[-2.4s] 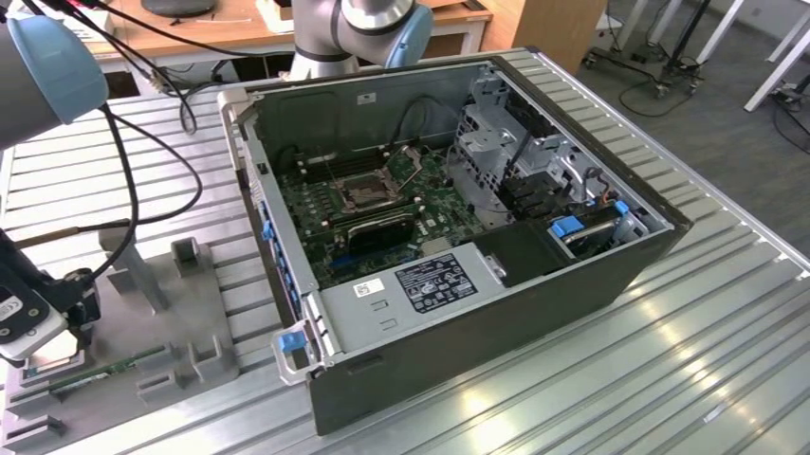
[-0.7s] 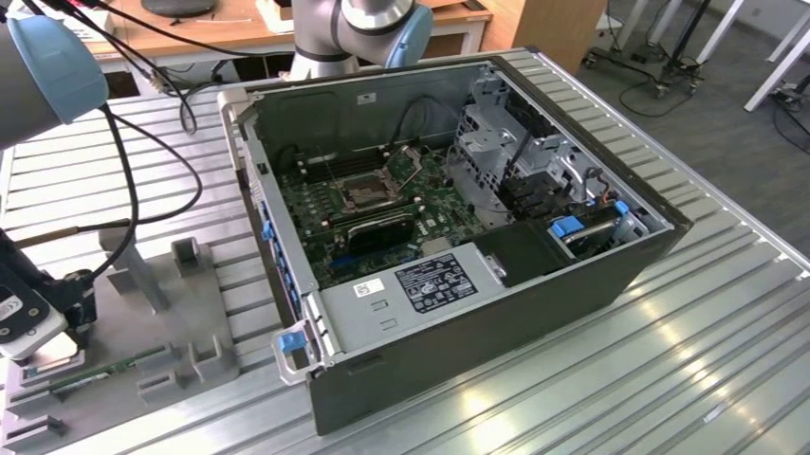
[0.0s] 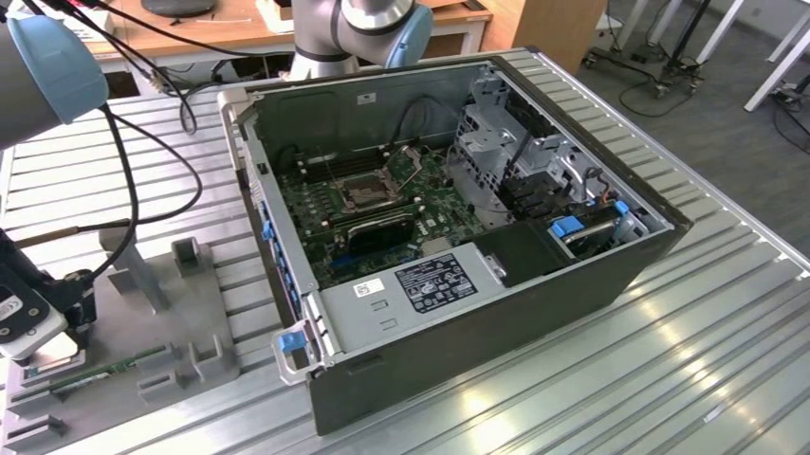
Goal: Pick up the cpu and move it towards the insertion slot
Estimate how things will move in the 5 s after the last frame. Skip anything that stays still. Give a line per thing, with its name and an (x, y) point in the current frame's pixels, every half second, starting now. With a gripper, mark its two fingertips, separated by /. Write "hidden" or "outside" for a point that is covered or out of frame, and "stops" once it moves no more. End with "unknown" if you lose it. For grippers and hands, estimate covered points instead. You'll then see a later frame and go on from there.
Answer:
square silver CPU: (53, 350) (53, 350) (52, 350) (49, 347) (44, 343) (39, 337) (34, 332) (31, 329) (27, 326) (24, 323) (21, 320)
black two-finger gripper: (22, 363)/(84, 344) (22, 363)/(84, 344) (21, 362)/(83, 343) (19, 359)/(81, 340) (15, 355)/(77, 336) (10, 350)/(72, 331) (6, 345)/(67, 326) (4, 342)/(64, 323) (2, 338)/(61, 320) (1, 335)/(58, 317) (0, 332)/(55, 314)

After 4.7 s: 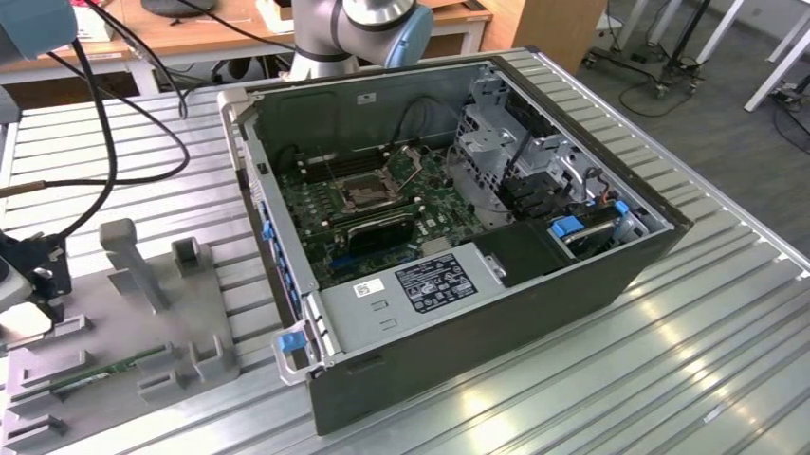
square silver CPU: (23, 322) (20, 319) (17, 316) (14, 313) (11, 310) (6, 305) (2, 298) (0, 293) (0, 289) stops
black two-finger gripper: (0, 334)/(57, 316) (0, 330)/(54, 313) (0, 327)/(51, 310) (0, 324)/(48, 307) (0, 321)/(45, 304) (0, 316)/(42, 301) (0, 311)/(35, 295) (0, 305)/(29, 290) (0, 300)/(22, 284) (0, 295)/(18, 280) (0, 293)/(16, 278)

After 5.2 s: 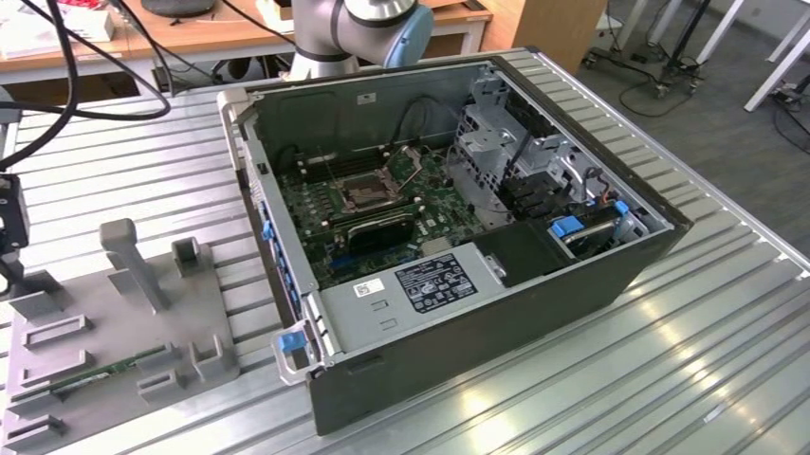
black two-finger gripper: (0, 292)/(15, 277) (0, 292)/(15, 277) (0, 291)/(14, 276) (0, 289)/(13, 274) (0, 288)/(11, 273) (0, 287)/(10, 272) (0, 286)/(9, 271) (0, 282)/(7, 267) (0, 277)/(2, 261) outside outside

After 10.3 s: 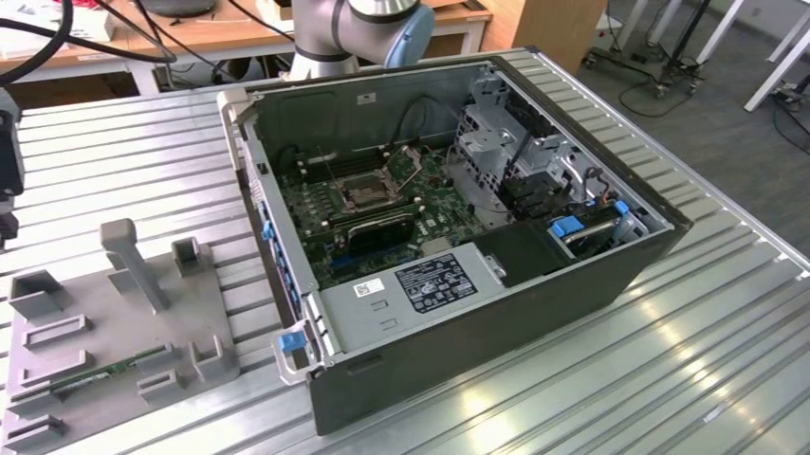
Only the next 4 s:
square silver CPU: (0, 240) (1, 237) (1, 233) (5, 231) (13, 230) (21, 228) (29, 227) (37, 226) (46, 224)
black two-finger gripper: (0, 249)/(11, 234) (0, 247)/(20, 231) (0, 244)/(29, 229) (0, 242)/(38, 227) (0, 241)/(47, 225) (1, 239)/(56, 223) (1, 238)/(65, 221) (3, 236)/(74, 219) (10, 234)/(84, 217)

